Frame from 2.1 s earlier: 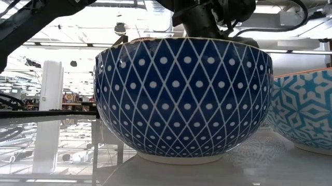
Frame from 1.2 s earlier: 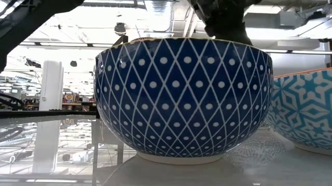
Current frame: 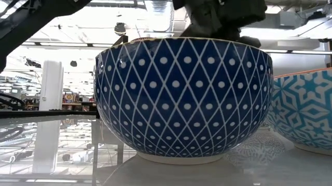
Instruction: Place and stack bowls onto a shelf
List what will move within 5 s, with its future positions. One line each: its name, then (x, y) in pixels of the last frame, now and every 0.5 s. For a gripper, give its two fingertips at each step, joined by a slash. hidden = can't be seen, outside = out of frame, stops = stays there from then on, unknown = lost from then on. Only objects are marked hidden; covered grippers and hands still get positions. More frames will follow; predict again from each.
black and white floral bowl: hidden hidden hidden hidden hidden (205, 14) (159, 21) (154, 23) (156, 23) (152, 21) (147, 19)
robot's left gripper: (250, 88)/(235, 91) (244, 111)/(238, 114) (240, 103)/(239, 103) (237, 64)/(237, 64) (235, 28)/(235, 28) (200, 11)/(200, 11) (155, 17)/(155, 17) (158, 22)/(158, 22) (161, 20)/(161, 20) (161, 20)/(161, 20) (164, 20)/(164, 20)

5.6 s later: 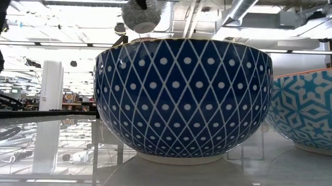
black and white floral bowl: (141, 16) (148, 22) (153, 28) (151, 36) (151, 39) stops
robot's left gripper: (146, 10)/(146, 10) (149, 17)/(149, 16) (156, 25)/(156, 25) (155, 34)/(155, 33) (153, 38)/(153, 37) (152, 39)/(151, 35) (156, 18)/(157, 13) outside outside outside outside

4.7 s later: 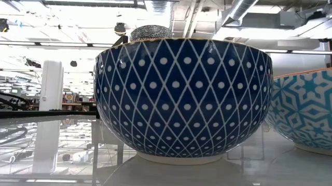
navy dotted bowl: (184, 98) (184, 98) (184, 98) (184, 98) (183, 97) (168, 90) (133, 74) hidden hidden hidden (155, 17)
robot's left gripper: outside outside (204, 51)/(204, 41) (213, 67)/(212, 58) (206, 92)/(201, 88) (187, 111)/(186, 111) (166, 88)/(166, 88) (174, 28)/(174, 28) (174, 5)/(175, 5) (159, 1)/(159, 1) (145, 31)/(145, 31)

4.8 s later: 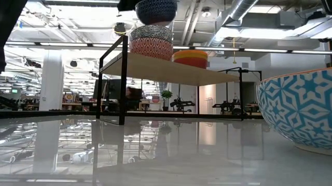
navy dotted bowl: (156, 10) (154, 27) (153, 29) (152, 31) stops
robot's left gripper: (148, 22)/(149, 22) (146, 37)/(146, 37) (145, 41)/(145, 41) (142, 42)/(142, 42) (143, 42)/(146, 40) (146, 38)/(150, 34) (150, 27)/(151, 26) (149, 34)/(149, 34) (149, 38)/(149, 38) outside outside

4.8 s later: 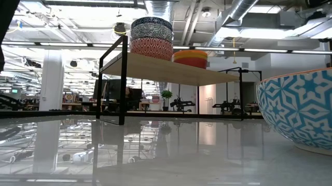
light blue star-patterned bowl: (317, 110) (317, 110) (317, 110) (300, 109) (258, 109) (215, 108) (215, 108) (215, 108) (208, 108) (190, 108) (185, 105)
robot's left gripper: outside outside outside outside outside (184, 39)/(188, 33) (176, 65)/(181, 59) (173, 69)/(180, 62) (170, 71)/(177, 63) (161, 76)/(167, 71) (156, 110)/(163, 108)
robot's right gripper: outside outside outside outside (292, 106)/(307, 121) outside outside outside (267, 103)/(284, 115) (253, 91)/(265, 107) (267, 91)/(279, 109)

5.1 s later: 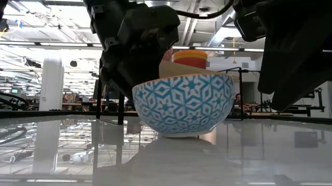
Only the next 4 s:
light blue star-patterned bowl: (184, 104) (160, 105) (180, 69) (196, 41) hidden hidden hidden (157, 13) (155, 14)
robot's left gripper: (153, 114)/(160, 112) (151, 116)/(152, 115) (163, 99)/(163, 99) (189, 65)/(189, 65) outside outside (162, 12)/(162, 12) (145, 28)/(145, 28) (146, 29)/(146, 29)
robot's right gripper: (266, 91)/(278, 108) (265, 90)/(278, 108) (318, 97)/(331, 117) outside outside outside outside outside outside

